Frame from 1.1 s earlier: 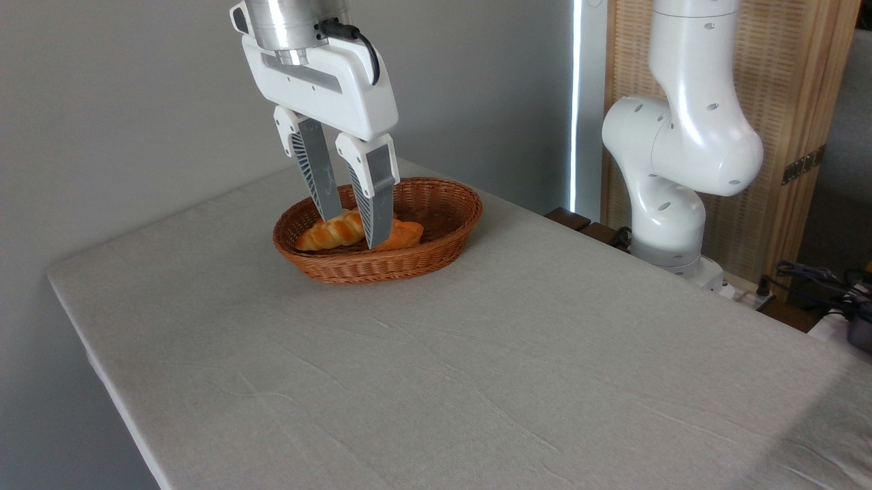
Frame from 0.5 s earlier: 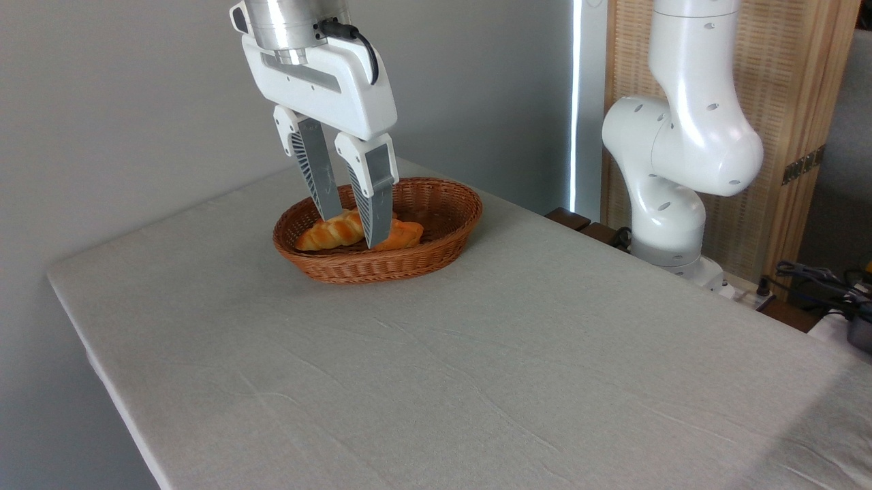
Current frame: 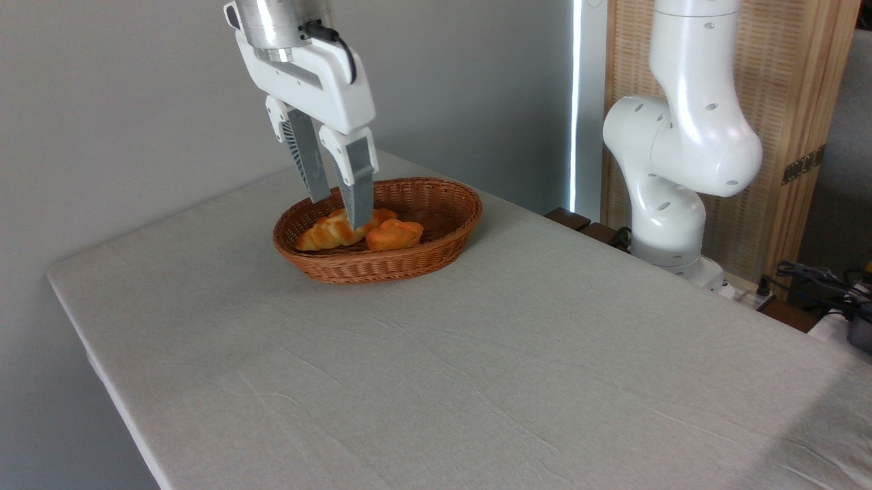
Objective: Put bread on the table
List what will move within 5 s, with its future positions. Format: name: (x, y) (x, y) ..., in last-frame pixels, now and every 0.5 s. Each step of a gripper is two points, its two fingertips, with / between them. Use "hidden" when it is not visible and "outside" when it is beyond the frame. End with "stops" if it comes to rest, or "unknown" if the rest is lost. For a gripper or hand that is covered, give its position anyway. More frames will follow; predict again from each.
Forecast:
braided bread loaf: (346, 227) (346, 227) (346, 227) (346, 227) (347, 227) (344, 216) (334, 226) (321, 289) (308, 353) (305, 366) (305, 366)
robot gripper: (317, 201)/(357, 229) (316, 200)/(323, 222) (326, 225)/(335, 246) (329, 231)/(339, 249) (331, 232)/(341, 247) (326, 218)/(337, 229) (311, 218)/(327, 233) (292, 264)/(313, 286) (272, 309)/(299, 340) (276, 259)/(311, 291) (307, 206)/(350, 236)

